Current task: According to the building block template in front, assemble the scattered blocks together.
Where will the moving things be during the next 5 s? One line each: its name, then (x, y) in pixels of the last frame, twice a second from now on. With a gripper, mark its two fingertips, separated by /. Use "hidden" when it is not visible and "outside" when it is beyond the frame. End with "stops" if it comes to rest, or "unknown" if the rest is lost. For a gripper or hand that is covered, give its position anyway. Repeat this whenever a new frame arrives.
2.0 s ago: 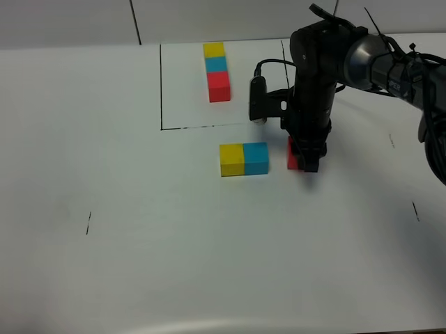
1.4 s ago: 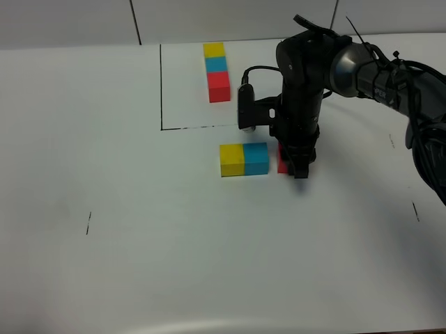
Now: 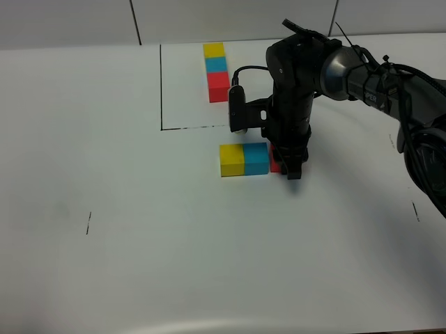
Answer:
black robot gripper: (294, 177)/(289, 152) (291, 179)/(286, 153) (292, 179)/(286, 153) (292, 179)/(287, 153) (292, 179)/(287, 153) (299, 176)/(292, 151) (317, 168)/(305, 145) (335, 160)/(319, 139) (376, 195)/(359, 172) (387, 201)/(365, 177) (331, 193)/(321, 164)

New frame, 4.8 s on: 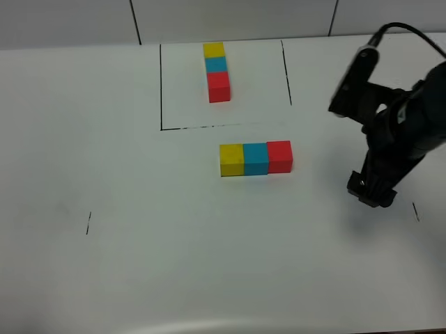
red block: (280, 157) hidden (280, 157) (280, 157) (280, 157) (280, 157) (280, 156) (280, 156) (280, 155) (278, 158) (268, 161)
blue block: (256, 159) (256, 159) (256, 159) (256, 159) (256, 159) (256, 159) (256, 158) (256, 157) (255, 156) (253, 156) (248, 147)
yellow block: (232, 160) (232, 160) (232, 160) (232, 160) (232, 160) (232, 160) (232, 159) (232, 158) (232, 157) (229, 154) (229, 134)
black robot gripper: (376, 206)/(358, 182) (283, 179)/(280, 144) (250, 183)/(249, 140) (255, 183)/(253, 140) (259, 183)/(257, 139) (264, 185)/(262, 141) (268, 183)/(265, 149) (270, 181)/(266, 154) (269, 180)/(266, 153) (261, 180)/(264, 152) (245, 169)/(267, 147)

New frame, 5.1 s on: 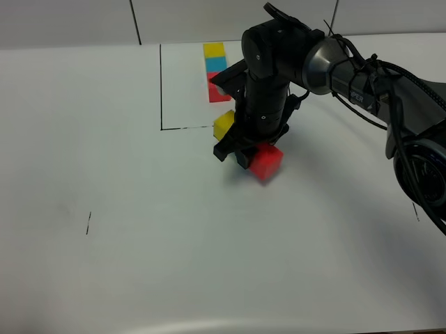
red block: (266, 161) (261, 166) (255, 169) (248, 182) (246, 188) stops
blue block: (247, 143) (257, 145) hidden (247, 161) (243, 166) stops
yellow block: (229, 127) hidden hidden hidden hidden hidden (240, 146) stops
black robot gripper: (241, 165)/(268, 145) (243, 166)/(274, 160) (239, 168)/(270, 164) (232, 182)/(263, 177) (226, 187)/(261, 185) (211, 181)/(266, 178) (216, 158)/(278, 152) (272, 128)/(337, 122) (346, 123)/(399, 122) (410, 158)/(425, 162) (443, 195)/(445, 202)

